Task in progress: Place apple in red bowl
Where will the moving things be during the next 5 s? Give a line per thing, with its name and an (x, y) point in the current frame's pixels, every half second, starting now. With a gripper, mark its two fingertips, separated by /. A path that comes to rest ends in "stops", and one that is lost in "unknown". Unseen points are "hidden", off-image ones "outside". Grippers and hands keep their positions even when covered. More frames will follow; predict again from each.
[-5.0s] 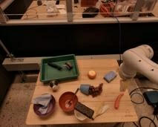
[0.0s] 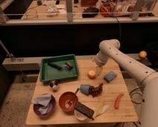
robot's right gripper: (96, 76)/(92, 63) (95, 77)/(91, 65) (94, 78)/(90, 66) (93, 79)/(89, 67) (92, 80)/(87, 68) (91, 80)/(86, 68) (91, 80)/(86, 69) (91, 80)/(86, 70) (90, 80)/(86, 72) (89, 75)/(88, 73) (90, 74)/(89, 72)

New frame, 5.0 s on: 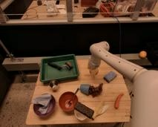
orange-yellow apple: (94, 72) (91, 74) (89, 76) (86, 77) (84, 79) (82, 81) (79, 83) (77, 85) (75, 86) (72, 88) (70, 90)
robot's right gripper: (90, 74)/(89, 72) (89, 74)/(89, 72) (87, 75)/(86, 74) (85, 77)/(84, 76) (81, 80)/(80, 79) (77, 82)/(76, 81) (74, 86)/(73, 84) (71, 89)/(70, 88) (70, 92)/(68, 90) (69, 93)/(67, 92) (68, 94)/(66, 93)

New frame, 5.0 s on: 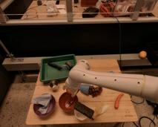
orange-yellow apple: (70, 90) (69, 90) (69, 91) (69, 91) (68, 92) (68, 92) (67, 92) (67, 93) (66, 93) (66, 94) (66, 95)
robot's right gripper: (68, 94)/(66, 93) (67, 95)/(65, 93) (67, 95)/(65, 94) (66, 95)/(65, 94) (66, 96)/(64, 94) (66, 96)/(64, 95) (65, 96)/(63, 95) (65, 97)/(63, 96) (66, 98)/(61, 95) (71, 101)/(56, 94) (72, 102)/(55, 93)

